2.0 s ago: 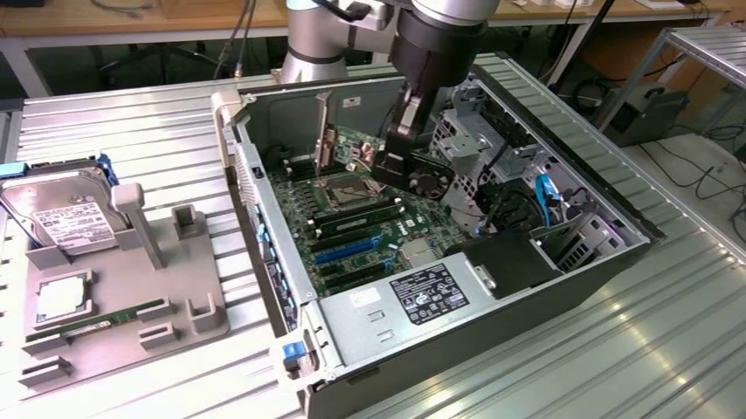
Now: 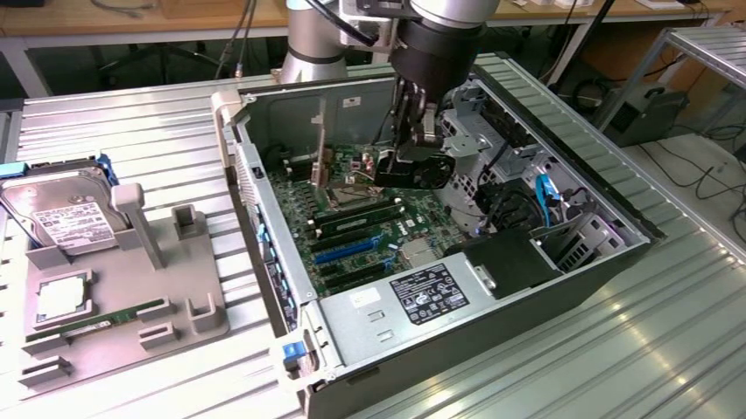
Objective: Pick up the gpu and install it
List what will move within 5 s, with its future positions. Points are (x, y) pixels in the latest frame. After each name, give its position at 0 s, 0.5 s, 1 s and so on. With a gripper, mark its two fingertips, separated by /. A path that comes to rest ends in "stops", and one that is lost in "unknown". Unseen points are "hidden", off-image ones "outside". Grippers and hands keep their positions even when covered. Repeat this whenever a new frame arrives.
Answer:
graphics card: (384, 168) (375, 180) (366, 192) (357, 205) (352, 217) (347, 230) (346, 233) stops
gripper: (457, 162)/(459, 171) (457, 163)/(460, 172) (455, 166)/(459, 175) (444, 177)/(448, 186) (416, 213)/(420, 223) (408, 227)/(412, 237) (406, 228)/(410, 237) stops

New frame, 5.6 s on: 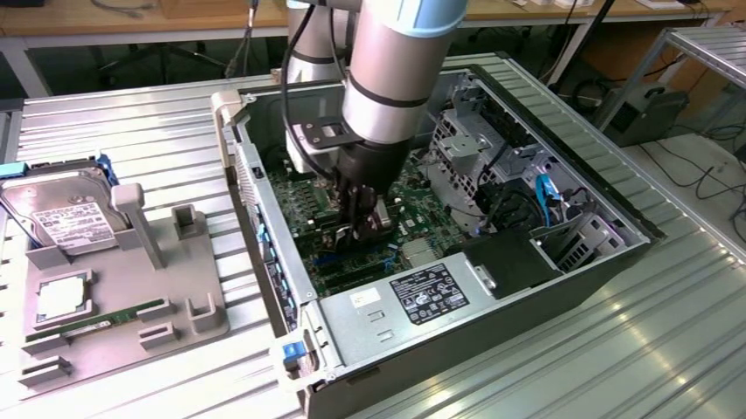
gripper: (403, 224)/(410, 242) (406, 212)/(413, 230) (407, 212)/(413, 224) (410, 218)/(410, 218) (410, 218)/(410, 218) (410, 218)/(410, 218) (409, 218)/(410, 218) (403, 219)/(403, 219) stops

